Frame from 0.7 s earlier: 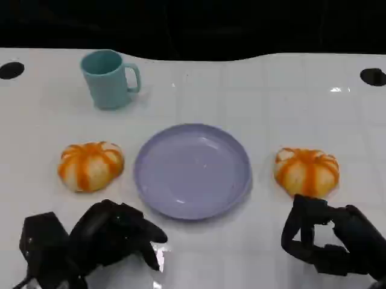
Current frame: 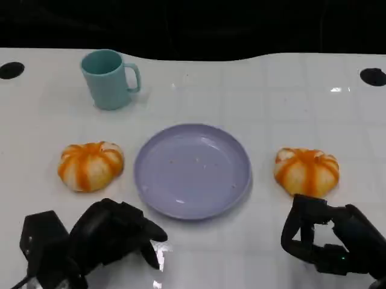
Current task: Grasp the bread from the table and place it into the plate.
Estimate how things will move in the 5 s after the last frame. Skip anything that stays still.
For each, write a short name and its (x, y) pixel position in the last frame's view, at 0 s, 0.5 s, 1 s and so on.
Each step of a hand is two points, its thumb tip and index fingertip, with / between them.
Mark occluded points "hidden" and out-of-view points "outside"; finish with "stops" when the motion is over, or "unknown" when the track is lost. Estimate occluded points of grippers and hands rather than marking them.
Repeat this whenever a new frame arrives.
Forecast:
orange-striped bread roll: (307, 173) (307, 173) (307, 173) (307, 173) (307, 173) (307, 173) (302, 169) (296, 158) (287, 145) (251, 139) (215, 151)
left black robot hand: (157, 268)/(166, 238) (157, 268)/(166, 238) (157, 268)/(165, 238) (157, 268)/(165, 239) (157, 269)/(165, 240) (157, 270)/(166, 241) (158, 272)/(167, 243) stops
right black robot hand: (283, 242)/(285, 240) (286, 231)/(277, 209) (288, 220)/(270, 179) (297, 213)/(277, 159) (305, 208)/(283, 145) (306, 215)/(284, 157) (294, 193)/(280, 154) (289, 185)/(277, 150) (280, 176)/(271, 144) (247, 171)/(235, 139) (214, 180)/(196, 147)

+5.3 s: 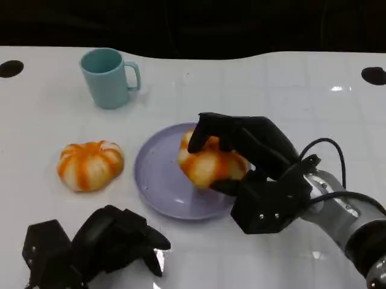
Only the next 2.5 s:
orange-striped bread roll: (213, 159) (210, 169) (207, 179) (206, 185) stops
right black robot hand: (211, 185)/(191, 151) (223, 191)/(203, 150) (236, 197)/(215, 150) (253, 209)/(237, 168) (277, 229)/(273, 215) (284, 240)/(286, 237)

